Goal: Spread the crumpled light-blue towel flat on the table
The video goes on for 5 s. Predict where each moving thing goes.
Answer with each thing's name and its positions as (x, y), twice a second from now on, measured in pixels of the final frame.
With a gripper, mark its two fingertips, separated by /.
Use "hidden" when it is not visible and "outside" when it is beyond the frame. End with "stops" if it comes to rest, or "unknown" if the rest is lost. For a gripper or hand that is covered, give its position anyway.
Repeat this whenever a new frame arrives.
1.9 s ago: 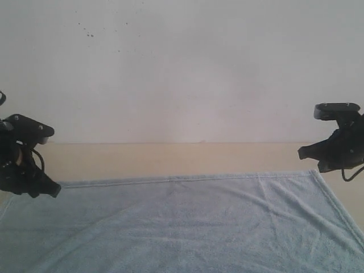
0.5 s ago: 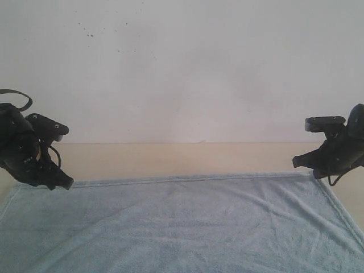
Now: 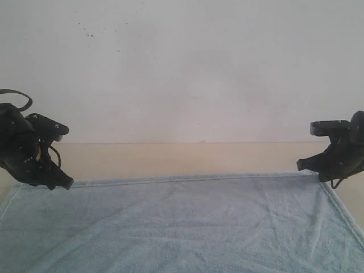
robot's left gripper: (40, 181)/(42, 181) (40, 156)/(41, 157) (12, 122)/(14, 123) outside outside outside stops
robot's right gripper: (324, 180)/(324, 180) (337, 136)/(337, 136) (339, 79)/(340, 79) outside outside outside outside outside outside outside outside

